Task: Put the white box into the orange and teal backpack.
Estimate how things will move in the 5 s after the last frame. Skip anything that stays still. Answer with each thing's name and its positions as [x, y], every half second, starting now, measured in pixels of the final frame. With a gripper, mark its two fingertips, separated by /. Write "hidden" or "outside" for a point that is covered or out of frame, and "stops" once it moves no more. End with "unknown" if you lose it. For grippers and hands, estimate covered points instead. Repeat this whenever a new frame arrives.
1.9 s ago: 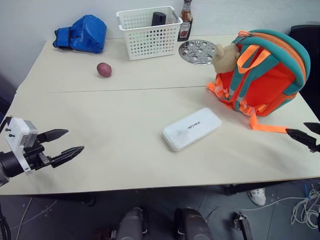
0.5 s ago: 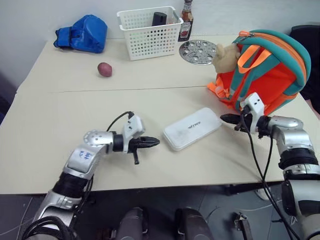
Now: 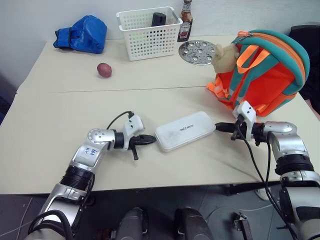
white flat box: [186, 131] [178, 135] [178, 135] [178, 135] [178, 130] [176, 127] [152, 114] [138, 103] [131, 100] [116, 93] [119, 86]
orange and teal backpack: [263, 74] [263, 74] [263, 74] [263, 74] [263, 74] [263, 74] [263, 74] [262, 73] [260, 70] [251, 76] [220, 100]
beige plush zipper charm: [225, 58] [225, 58] [225, 58] [225, 58] [225, 58] [225, 58] [225, 58] [225, 57] [223, 53] [209, 68] [189, 105]
left gripper: [155, 138]/[157, 140] [142, 133]/[143, 134] [126, 135]/[134, 142] [149, 133]/[157, 130] [166, 132]/[174, 130] [162, 131]/[169, 129] [138, 121]/[145, 119] [129, 116]/[135, 113] [124, 114]/[130, 110] [111, 106]/[117, 102] [112, 101]/[117, 97]
right gripper: [215, 125]/[215, 127] [208, 137]/[208, 139] [210, 134]/[210, 136] [209, 134]/[209, 136] [206, 136]/[206, 137] [205, 140]/[205, 142] [232, 125]/[229, 130] [251, 93]/[236, 96] [225, 78]/[219, 77] [212, 88]/[208, 87] [214, 125]/[210, 127]

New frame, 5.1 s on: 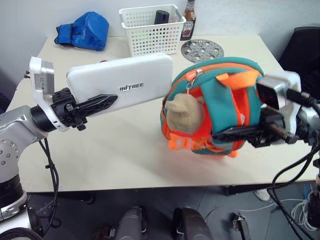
white flat box: [121, 85] [133, 86] [151, 91] [169, 96] hidden hidden hidden hidden hidden hidden hidden
orange and teal backpack: [213, 106] [217, 111] [224, 113] [230, 114] [217, 112] [202, 110] [196, 107] [195, 106] [194, 106] [193, 107] [191, 108]
beige plush zipper charm: [185, 113] [185, 120] [185, 122] [185, 123] [171, 117] [155, 107] [156, 114] [161, 116] [163, 112] [154, 118] [143, 132]
left gripper: [113, 101]/[118, 97] [124, 99]/[129, 98] [141, 100]/[145, 102] [158, 101]/[162, 106] [163, 98]/[166, 114] [158, 89]/[160, 118] [134, 88]/[137, 121] [151, 98]/[155, 132] [155, 104]/[158, 123] [146, 112]/[148, 126] [137, 125]/[138, 138]
right gripper: [215, 134]/[211, 136] [211, 144]/[207, 147] [208, 146]/[204, 149] [205, 147]/[201, 150] [196, 144]/[192, 146] [187, 138]/[183, 140] [180, 133]/[177, 135] [178, 131]/[174, 133] [177, 130]/[173, 132] [179, 132]/[176, 133] [184, 134]/[180, 136]

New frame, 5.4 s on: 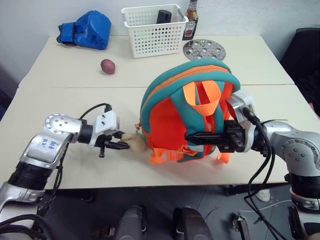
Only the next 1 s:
orange and teal backpack: [189, 110] [188, 103] [189, 100]
beige plush zipper charm: [134, 142] [131, 131] [132, 126]
left gripper: [130, 136]/[130, 147] [126, 126]/[129, 137] [99, 124]/[105, 143]
right gripper: [188, 136]/[184, 138] [192, 134]/[188, 148] [241, 128]/[242, 145]

